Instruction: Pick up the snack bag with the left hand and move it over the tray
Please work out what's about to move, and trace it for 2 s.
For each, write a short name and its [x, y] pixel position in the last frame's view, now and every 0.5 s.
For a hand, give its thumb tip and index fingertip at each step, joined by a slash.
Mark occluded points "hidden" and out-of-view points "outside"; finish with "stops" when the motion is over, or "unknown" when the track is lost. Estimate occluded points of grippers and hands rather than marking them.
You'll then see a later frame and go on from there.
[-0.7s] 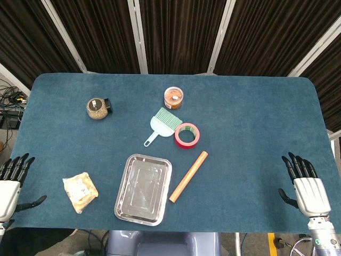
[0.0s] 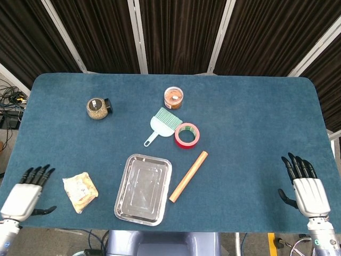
yellow snack bag: [80, 192] [83, 192] [91, 189] [121, 178] [153, 182]
left hand: [56, 207]/[54, 169] [79, 210]/[83, 180] [89, 199]/[87, 177] [110, 190]/[112, 161] [119, 189]/[124, 151]

